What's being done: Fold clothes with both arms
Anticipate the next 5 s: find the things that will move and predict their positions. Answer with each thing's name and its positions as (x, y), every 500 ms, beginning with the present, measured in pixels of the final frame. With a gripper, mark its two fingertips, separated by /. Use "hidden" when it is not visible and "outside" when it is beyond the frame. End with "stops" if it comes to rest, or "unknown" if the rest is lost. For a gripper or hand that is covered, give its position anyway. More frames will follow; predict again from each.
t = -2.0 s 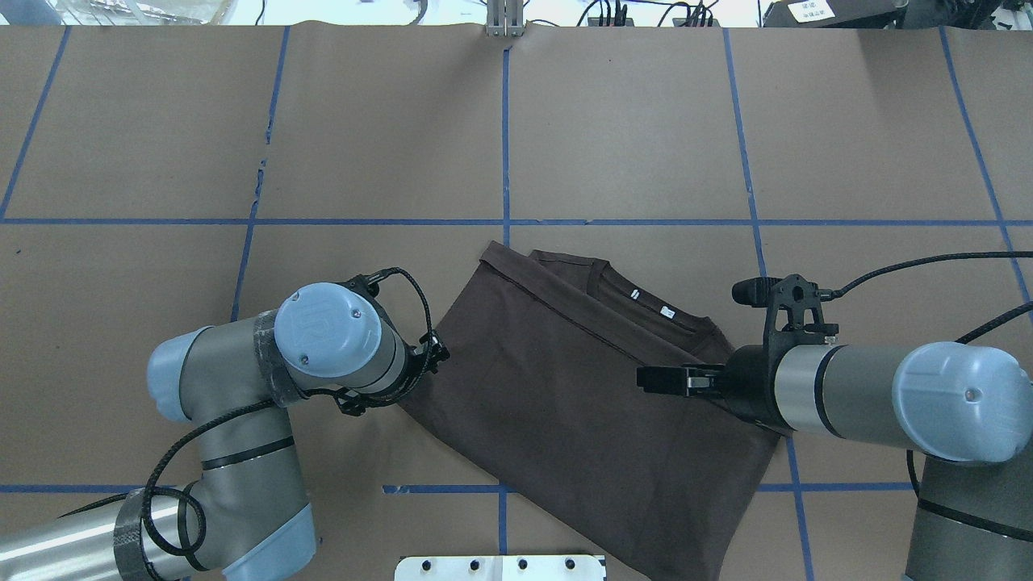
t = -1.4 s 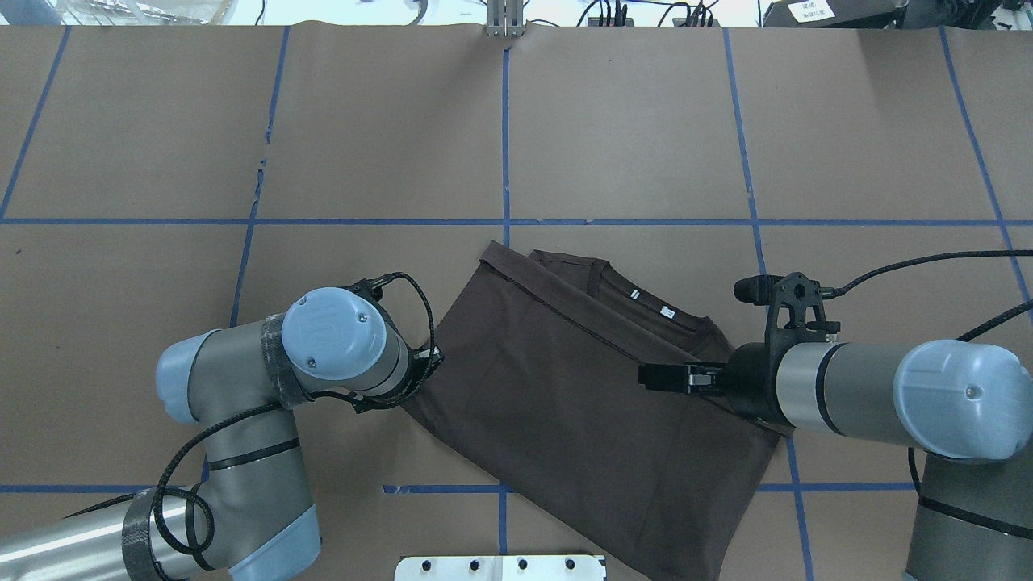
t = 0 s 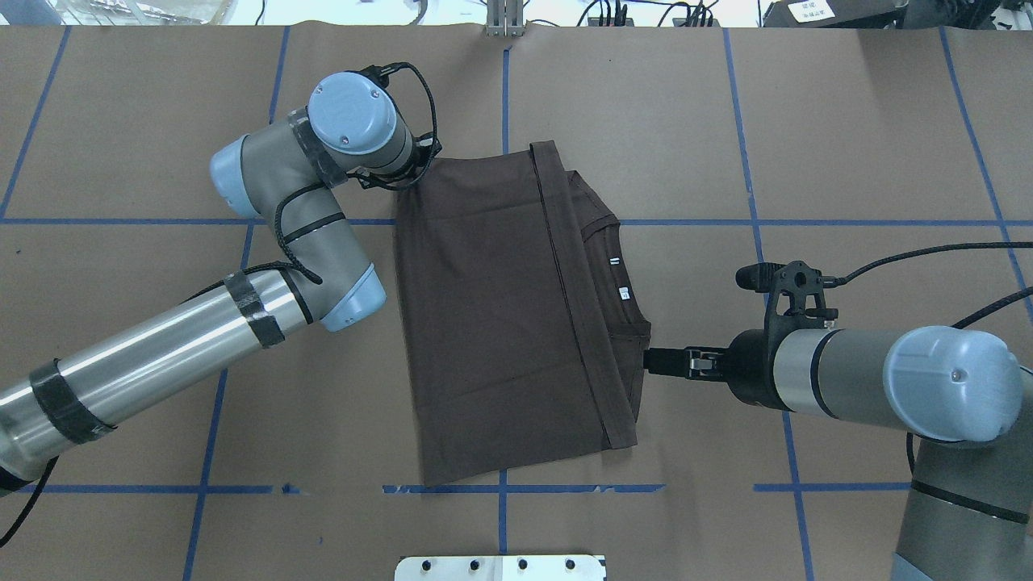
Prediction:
robot's left gripper: (409, 174)/(410, 174) (413, 140)/(437, 131) (382, 125)/(434, 104) (341, 145)/(402, 127) (335, 155)/(398, 138) (343, 167)/(405, 150) stops
robot's right gripper: (647, 358)/(706, 361) (633, 356)/(692, 359) (592, 349)/(656, 350) (575, 369)/(639, 362) (575, 415)/(637, 401) (581, 426)/(642, 412) (591, 426)/(651, 411) (602, 418)/(663, 402) (637, 396)/(698, 381) (671, 382)/(735, 367) (610, 316)/(672, 304)

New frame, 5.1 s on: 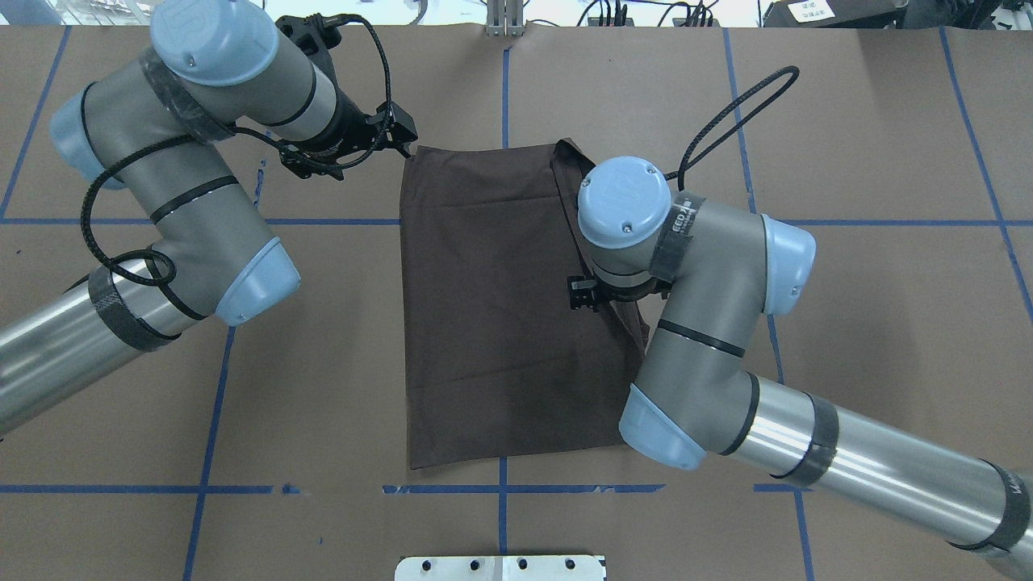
robot's left gripper: (344, 172)/(405, 152) (344, 172)/(405, 152) (346, 171)/(407, 151) (346, 171)/(408, 151) (349, 169)/(411, 148) (354, 177)/(415, 154) (381, 298)/(437, 262) (403, 407)/(453, 366) (402, 451)/(450, 410) (407, 462)/(450, 422) (406, 463)/(445, 425)
robot's right gripper: (598, 305)/(660, 293) (580, 276)/(637, 265) (591, 283)/(647, 271) (604, 276)/(660, 264) (639, 249)/(696, 235) (616, 216)/(674, 205) (615, 239)/(677, 233) (597, 271)/(661, 270) stops

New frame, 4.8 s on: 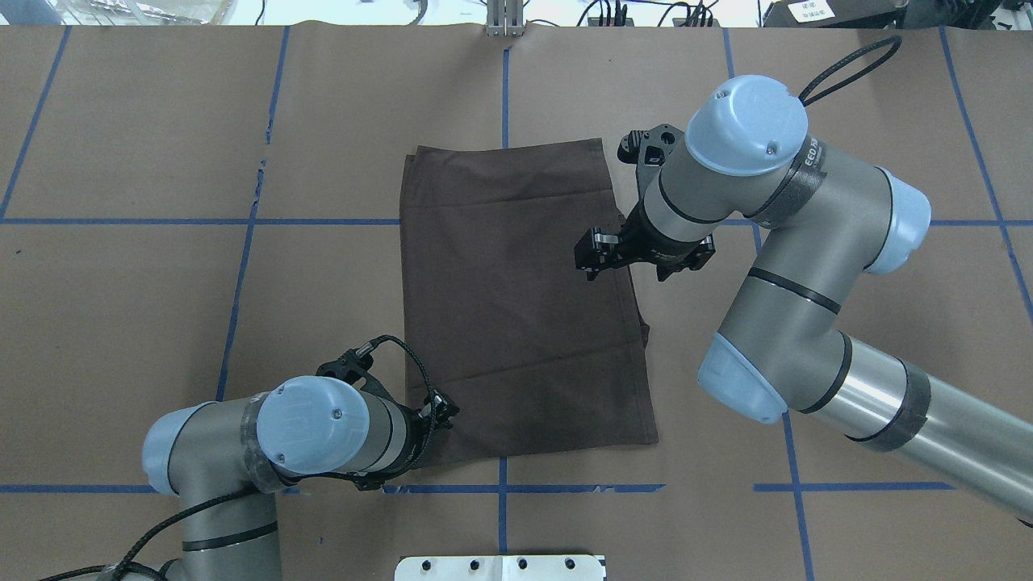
robot's left gripper: (406, 463)/(447, 424) (408, 462)/(443, 429) (425, 451)/(430, 447) stops
robot's right gripper: (592, 275)/(656, 275) (592, 274)/(657, 275) (593, 274)/(658, 275) (592, 288)/(657, 295) (568, 360)/(631, 382) (582, 401)/(640, 429) (599, 409)/(657, 437) (597, 421)/(655, 447) (598, 422)/(656, 448) (602, 423)/(653, 446) (619, 431)/(632, 437)

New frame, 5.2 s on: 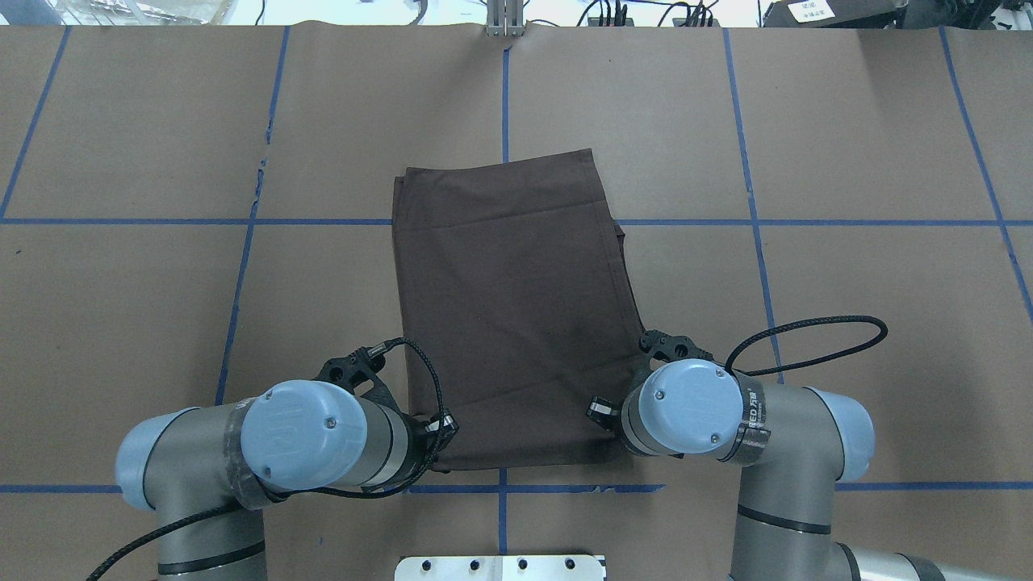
dark brown T-shirt: (518, 318) (512, 339) (505, 361) (499, 383) (500, 337) (497, 317) (496, 296) (497, 282) stops
robot's left gripper: (431, 455)/(433, 454) (430, 454)/(432, 453) (429, 492)/(430, 491) (422, 533)/(424, 532) (403, 420)/(405, 419) (385, 314)/(387, 313) (381, 242)/(384, 240) (318, 182)/(366, 162) (261, 152)/(320, 136) (78, 99)/(146, 100) outside
robot's right gripper: (620, 430)/(628, 434) (616, 422)/(619, 423) (607, 440)/(610, 441) (607, 474)/(610, 475) (592, 364)/(596, 366) (556, 261)/(558, 263) (560, 216)/(564, 219) (551, 158)/(588, 181) (593, 102)/(647, 127) (800, 90)/(862, 92) outside

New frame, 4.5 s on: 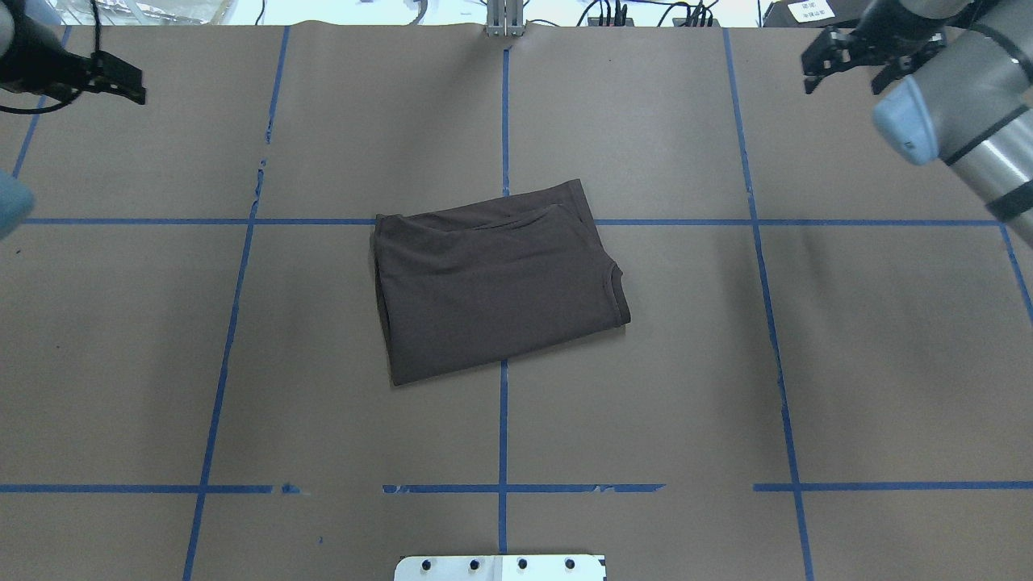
robot's left gripper: (70, 97)/(138, 99) outside outside outside outside outside outside outside outside outside outside
robot's right gripper: (808, 91)/(870, 92) outside outside outside outside outside outside outside stops

